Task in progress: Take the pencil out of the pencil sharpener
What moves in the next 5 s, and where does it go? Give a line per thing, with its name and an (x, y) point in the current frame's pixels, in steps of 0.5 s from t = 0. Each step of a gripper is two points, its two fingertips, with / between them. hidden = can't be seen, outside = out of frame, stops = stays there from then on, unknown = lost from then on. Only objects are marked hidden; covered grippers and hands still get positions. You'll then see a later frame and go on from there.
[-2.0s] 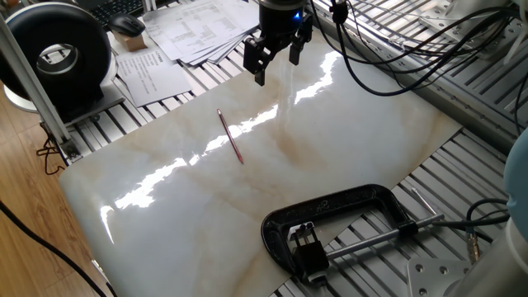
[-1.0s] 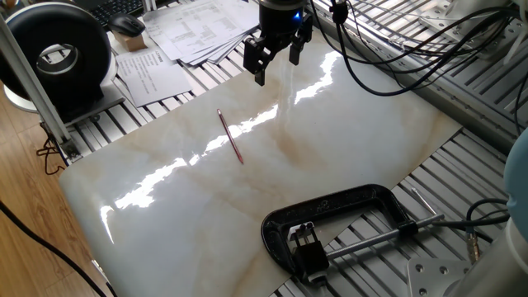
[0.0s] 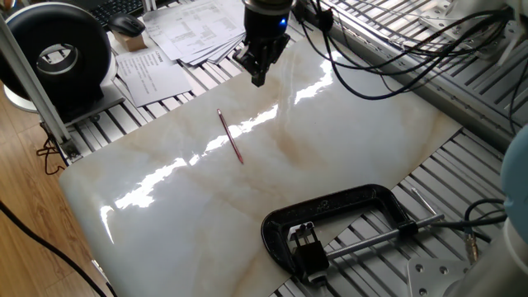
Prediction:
gripper: (254, 86)/(258, 83) (249, 86)/(254, 83) (236, 88)/(246, 82) (237, 84)/(239, 83) (230, 84)/(232, 83) (218, 93)/(232, 86) (225, 100)/(237, 94) (224, 105)/(237, 98) (219, 108)/(232, 102) (207, 108)/(221, 103) (205, 113)/(220, 108)

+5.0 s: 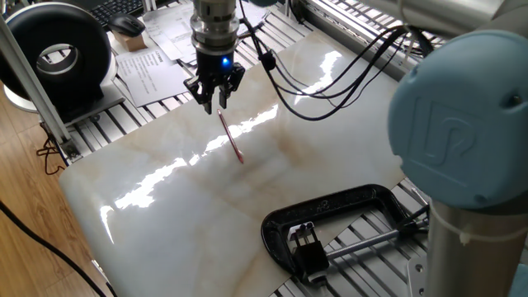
gripper: (206, 112)/(220, 107) (205, 116)/(219, 111) (210, 116)/(223, 111) (215, 114)/(230, 109) (213, 117)/(228, 112) (213, 120)/(225, 115) (215, 115)/(227, 111) (215, 115)/(227, 111) (211, 119)/(224, 115) (216, 123)/(227, 120) (219, 126)/(230, 123)

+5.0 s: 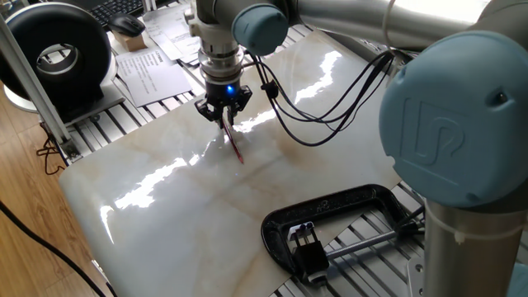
red pencil: (230, 136) (230, 136) (230, 135) (230, 135) (230, 135) (230, 135) (230, 135) (231, 135) (232, 130) (239, 123) (248, 121)
gripper: (219, 126)/(230, 123) (218, 128)/(229, 124) (221, 127)/(225, 125) (219, 122)/(220, 122) (214, 124)/(228, 119) (213, 126)/(225, 121) (214, 127)/(225, 123) (219, 126)/(224, 124) (220, 123)/(221, 123) (227, 113)/(227, 113) (235, 109)/(236, 109)

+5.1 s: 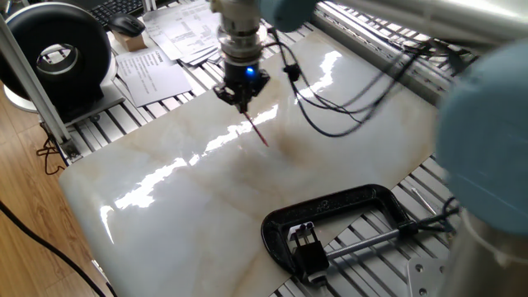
red pencil: (250, 120) (266, 128) (267, 142) (270, 149) (274, 154) (276, 154) (276, 161) (276, 171) (278, 180) (281, 185) (283, 185)
gripper: (241, 110)/(242, 110) (256, 116)/(256, 115) (258, 126)/(259, 126) (259, 132)/(260, 132) (264, 142)/(265, 142) (265, 137)/(265, 137) (266, 138)/(266, 138) (265, 152)/(265, 152) (264, 164)/(264, 164) (269, 165)/(270, 165) (270, 164)/(271, 164)

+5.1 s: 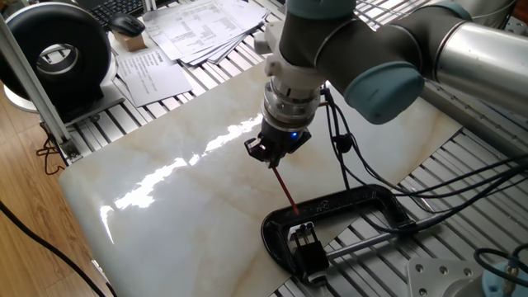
red pencil: (283, 185) (283, 187) (282, 188) (281, 190) (282, 193) (283, 195) (284, 196) (284, 197) (285, 198) stops
gripper: (271, 164)/(271, 163) (272, 165)/(272, 165) (271, 167)/(271, 166) (270, 168)/(270, 168) (271, 171)/(271, 171) (272, 173)/(273, 173) (273, 175)/(274, 174) (274, 176)/(275, 176) (275, 177)/(275, 177) (274, 179)/(274, 179) (275, 182)/(276, 182)

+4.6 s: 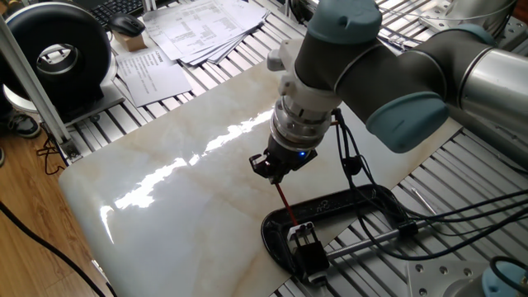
red pencil: (285, 200) (286, 202) (288, 205) stops
gripper: (274, 180)/(274, 180) (276, 183)/(276, 183) (278, 187)/(278, 187) (279, 191)/(279, 191) (280, 195)/(280, 195) (280, 197)/(281, 197) (280, 197)/(283, 196) (276, 197)/(286, 195) (277, 193)/(288, 189) (282, 175)/(282, 175) (285, 160)/(285, 159)

